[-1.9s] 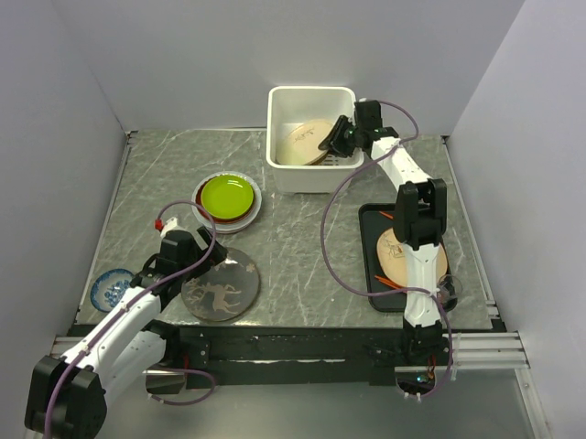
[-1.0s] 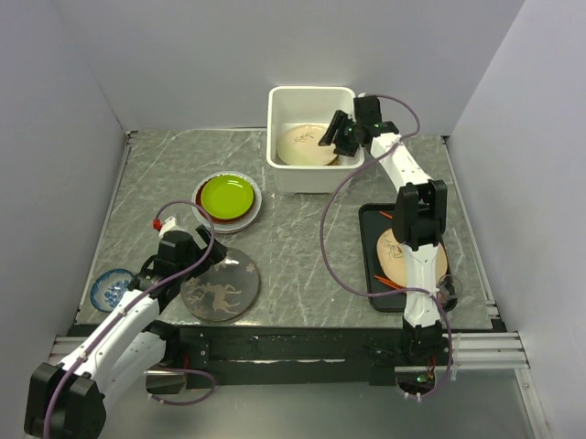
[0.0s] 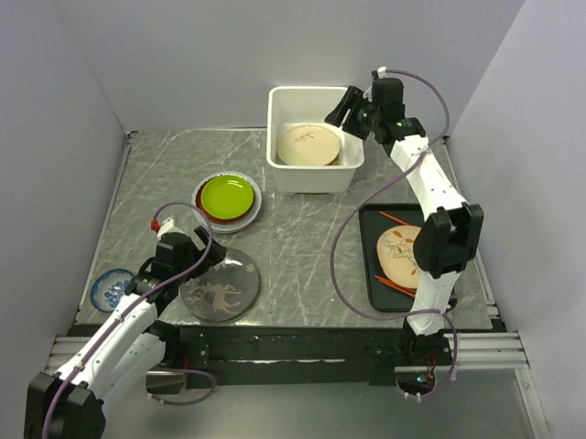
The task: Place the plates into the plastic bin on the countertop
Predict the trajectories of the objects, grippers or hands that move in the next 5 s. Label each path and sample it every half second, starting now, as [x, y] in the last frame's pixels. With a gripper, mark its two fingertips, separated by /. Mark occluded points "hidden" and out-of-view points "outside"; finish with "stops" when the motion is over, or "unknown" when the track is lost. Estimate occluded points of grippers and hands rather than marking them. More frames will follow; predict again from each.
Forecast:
robot's right gripper: [326, 120]/[341, 128] [306, 136]/[322, 142] [287, 179]/[303, 183] [275, 219]/[290, 221] [262, 244]/[275, 247] [255, 261]/[267, 264] [250, 272]/[261, 275] [244, 277]/[252, 279] [247, 280]/[247, 280] stops

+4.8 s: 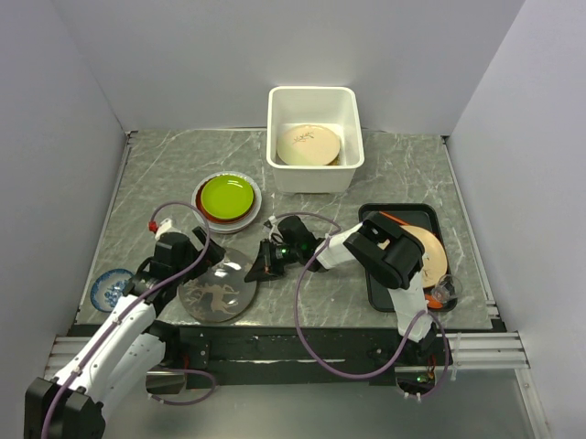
grey reindeer plate: [218, 285] [227, 286] [241, 285] [258, 283] [275, 275] [288, 262] [291, 250] [288, 238] [294, 225] [300, 192] [303, 155]
robot's left gripper: [199, 266]/[223, 249] [200, 263]/[224, 246] [203, 255]/[226, 240] [207, 254]/[231, 239] [209, 254]/[233, 239] [209, 251]/[232, 237] [204, 256]/[227, 241] [201, 260]/[225, 244] [208, 260]/[232, 245] stops
robot's right gripper: [247, 280]/[247, 280] [255, 281]/[255, 281] [271, 283]/[271, 283] [285, 282]/[285, 282] [303, 276]/[303, 276] [324, 264]/[324, 264] [319, 258]/[319, 258] [314, 239]/[314, 239] [324, 233]/[324, 233] [329, 199]/[329, 199] [330, 158]/[330, 158]

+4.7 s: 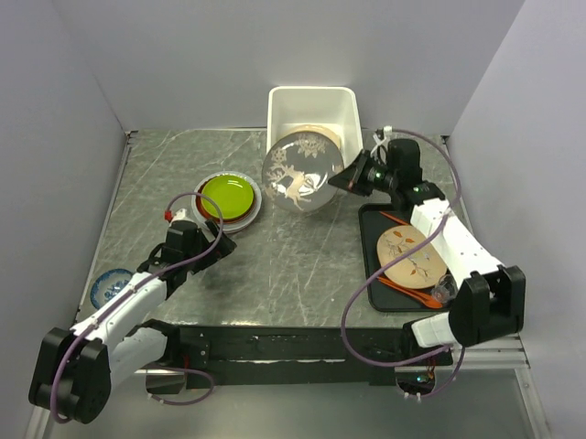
grey reindeer plate: [303, 172] [302, 138] [304, 108] [308, 110] [311, 115] [313, 120] [313, 127] [307, 137] [306, 138] [306, 142] [307, 144]
robot's right gripper: [330, 180]/[330, 180] [330, 150]/[330, 150] [329, 122]/[329, 122] [329, 116]/[329, 116] [335, 125]/[335, 125] [335, 133]/[335, 133] [334, 131]/[334, 131] [328, 144]/[328, 144] [325, 146]/[325, 146] [322, 147]/[328, 150] [323, 152]/[332, 156]

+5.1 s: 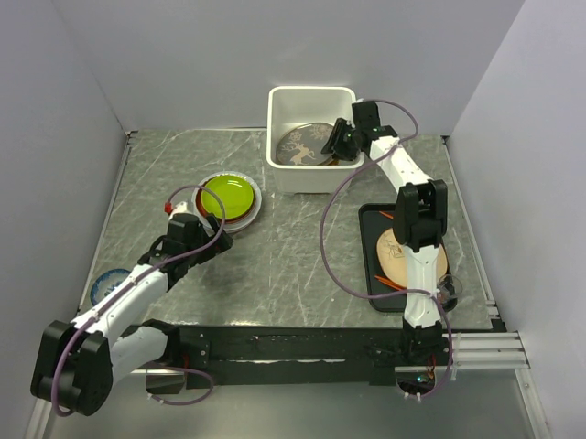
robot's left gripper: [205, 253]/[231, 239] [203, 254]/[229, 241] [202, 255]/[228, 241] [204, 250]/[230, 236] [205, 235]/[231, 221] [184, 215]/[208, 198] [196, 204]/[209, 195] [200, 205]/[210, 199] [204, 204]/[208, 202] [207, 202]/[207, 202] [202, 191]/[203, 191]
robot's right gripper: [322, 152]/[332, 157] [324, 146]/[340, 153] [326, 133]/[344, 140] [305, 160]/[323, 163] [277, 186]/[290, 187] [263, 182]/[274, 183] [271, 197]/[282, 198] [276, 198]/[288, 198] [280, 194]/[292, 195] [282, 194]/[293, 195] [277, 195]/[289, 197]

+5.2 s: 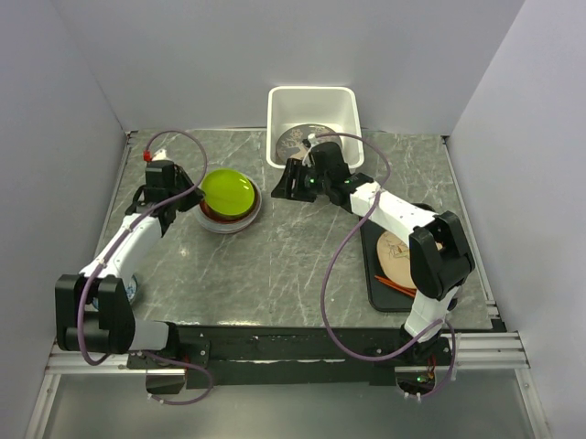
lime green plate: [227, 192] [240, 192] [248, 193] [251, 195] [253, 198] [259, 207] [274, 205] [283, 194] [298, 153] [305, 125] [306, 113]
robot's left gripper: [203, 193]/[203, 193] [213, 196]/[213, 196] [224, 194]/[224, 193] [228, 193]/[228, 193] [224, 195]/[225, 195] [210, 198]/[230, 190] [210, 205]/[230, 195] [199, 206]/[221, 194] [196, 210]/[218, 197] [197, 214]/[220, 201] [200, 213]/[222, 201]
robot's right gripper: [272, 194]/[286, 197] [269, 193]/[285, 196] [269, 191]/[283, 194] [268, 193]/[277, 194] [270, 196]/[270, 196] [276, 206]/[276, 206] [294, 204]/[294, 204] [301, 194]/[301, 194] [316, 150]/[316, 150] [317, 124]/[317, 124] [321, 119]/[321, 119]

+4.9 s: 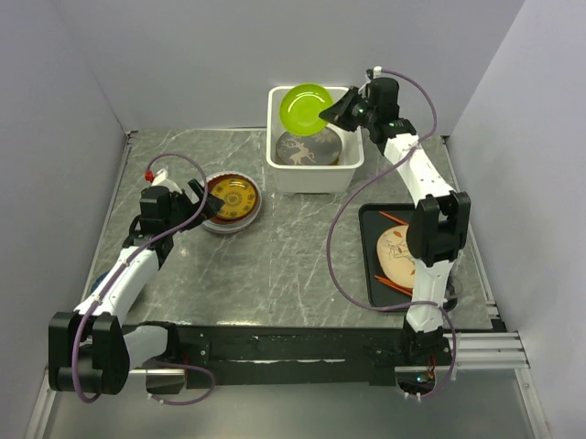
lime green plate: [307, 110] [305, 124] [306, 131] [307, 138] [306, 144] stops
robot's left gripper: [200, 213]/[222, 201] [200, 213]/[222, 201] [200, 214]/[222, 202] [200, 214]/[223, 202] [200, 214]/[223, 202] [200, 214]/[223, 202] [200, 214]/[223, 202] [201, 217]/[223, 204] [208, 212]/[220, 205] [209, 212]/[220, 205] [216, 208]/[218, 207]
robot's right gripper: [321, 116]/[322, 116] [319, 130]/[319, 130] [320, 137]/[320, 137] [321, 140]/[321, 140] [319, 147]/[323, 149] [315, 146]/[324, 152] [326, 123]/[340, 132] [328, 127]/[342, 135] [326, 153]/[340, 160] [330, 156]/[344, 163] [330, 159]/[344, 166]

